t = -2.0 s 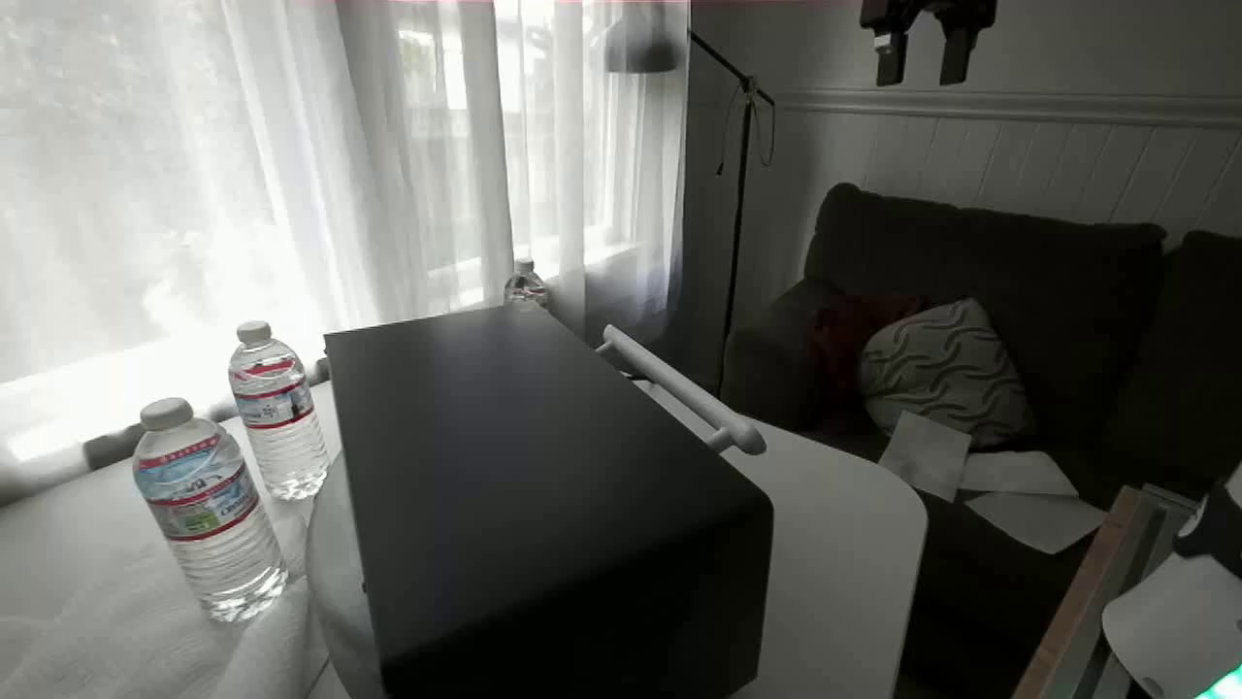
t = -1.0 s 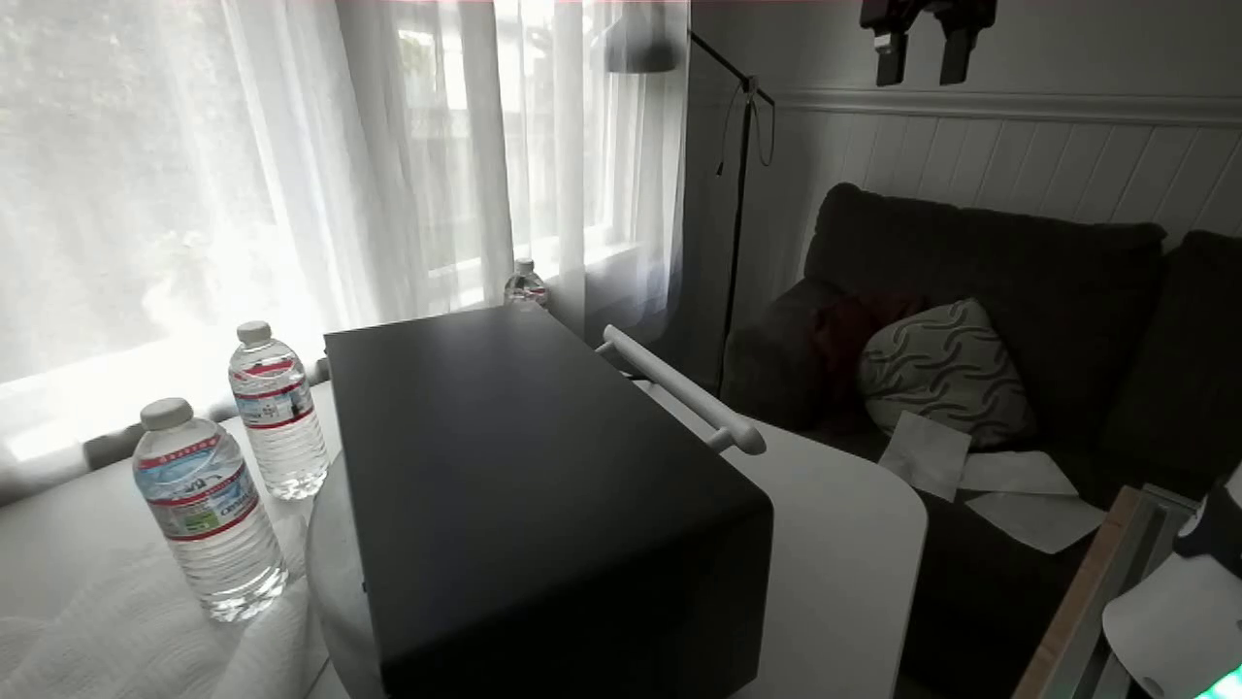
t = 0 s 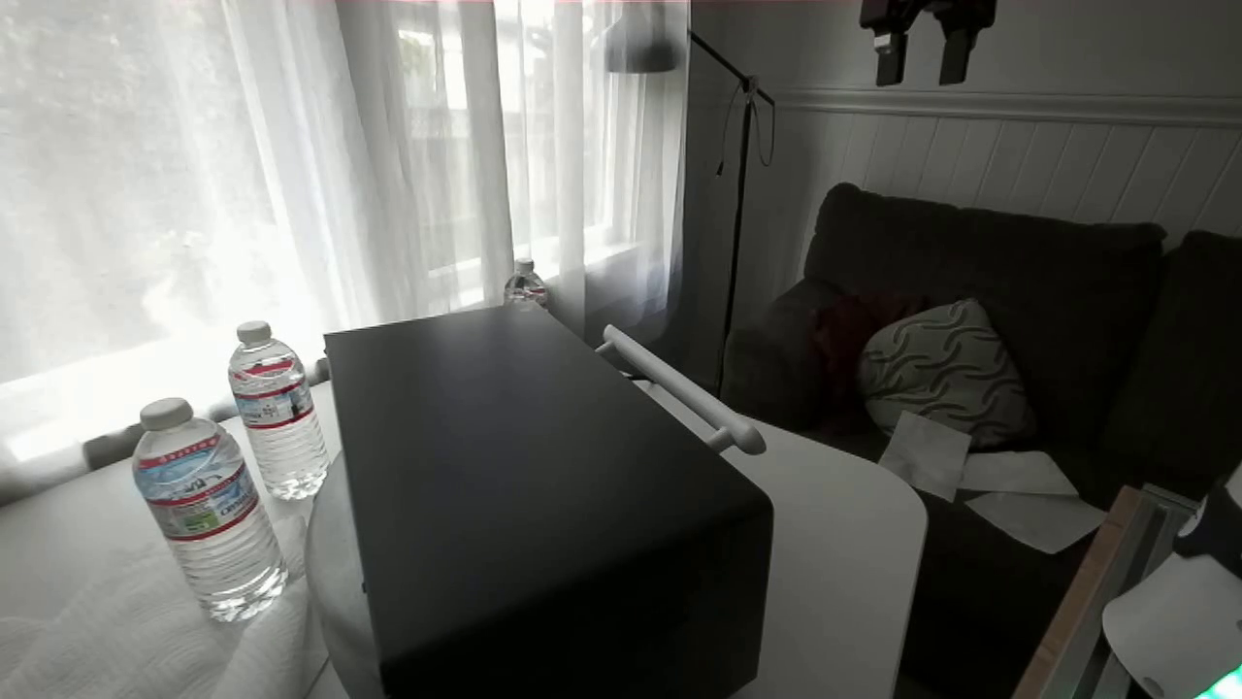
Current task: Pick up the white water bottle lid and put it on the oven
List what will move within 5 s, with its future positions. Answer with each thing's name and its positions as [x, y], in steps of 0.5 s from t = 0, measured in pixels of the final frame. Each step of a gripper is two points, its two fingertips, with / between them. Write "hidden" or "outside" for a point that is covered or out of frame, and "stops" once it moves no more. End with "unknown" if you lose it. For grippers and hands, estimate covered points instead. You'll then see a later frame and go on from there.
gripper: [951, 82]/[892, 85] [867, 122]/[828, 134] [757, 213]/[733, 240] [736, 263]/[722, 297] [736, 261]/[721, 294] [729, 278]/[718, 314] [699, 314]/[696, 356] [667, 347]/[681, 393] [651, 395]/[675, 442] [647, 405]/[675, 450] [643, 410]/[672, 455]

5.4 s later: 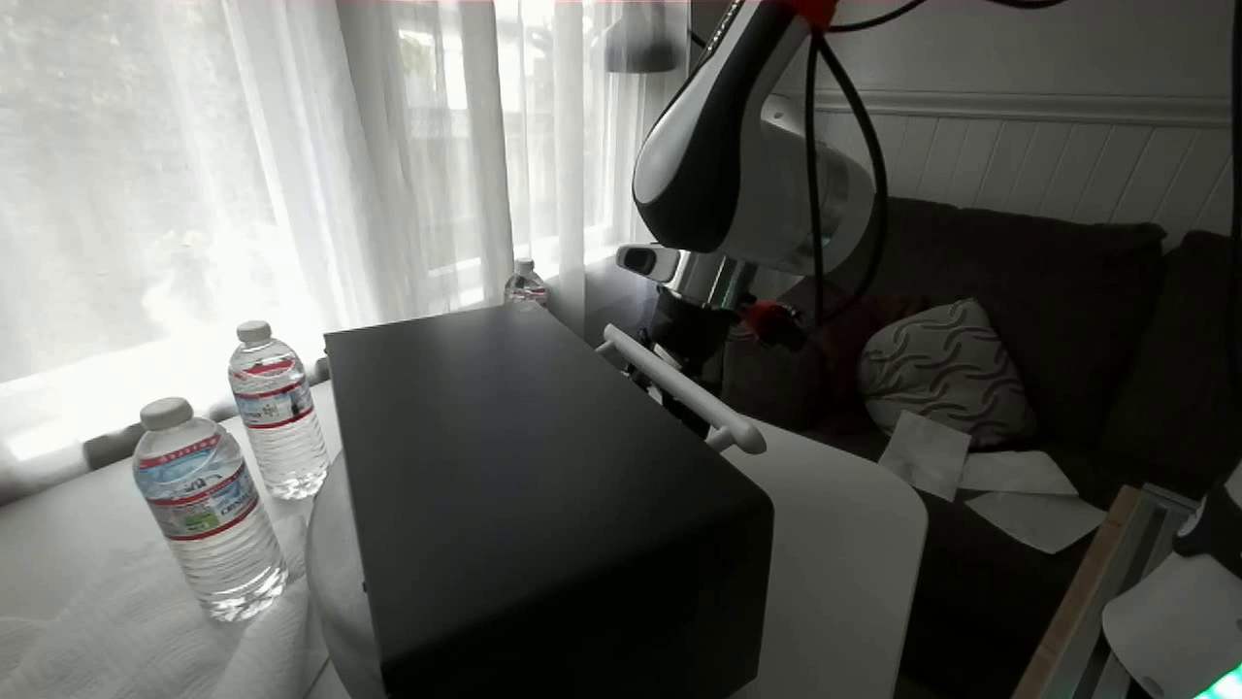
white water bottle lid: hidden hidden hidden hidden hidden hidden hidden hidden hidden [595, 276] [554, 316]
gripper: [632, 418]/[663, 461] [635, 437]/[669, 479] [630, 450]/[665, 492] [627, 452]/[661, 495] [624, 466]/[650, 500] [626, 473]/[641, 492] [629, 465]/[638, 478] [623, 391]/[629, 404] [629, 318]/[634, 330] [587, 265]/[595, 279] [546, 314]/[559, 331]

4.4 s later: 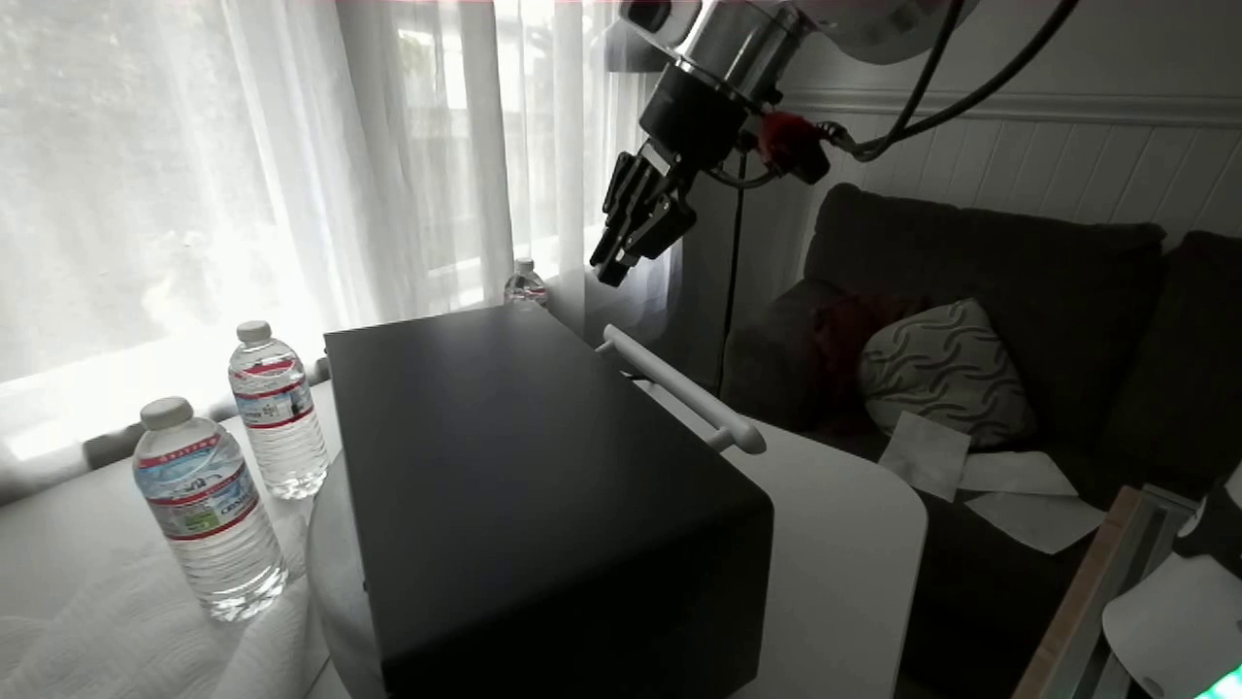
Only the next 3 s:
white water bottle lid: [605, 270] [556, 302] [547, 375] stops
gripper: [600, 268]/[607, 281] [549, 298]/[562, 314] [537, 365]/[552, 383] [513, 324]/[552, 370] [546, 250]/[587, 292] [624, 215]/[650, 240] [718, 216]/[745, 230]

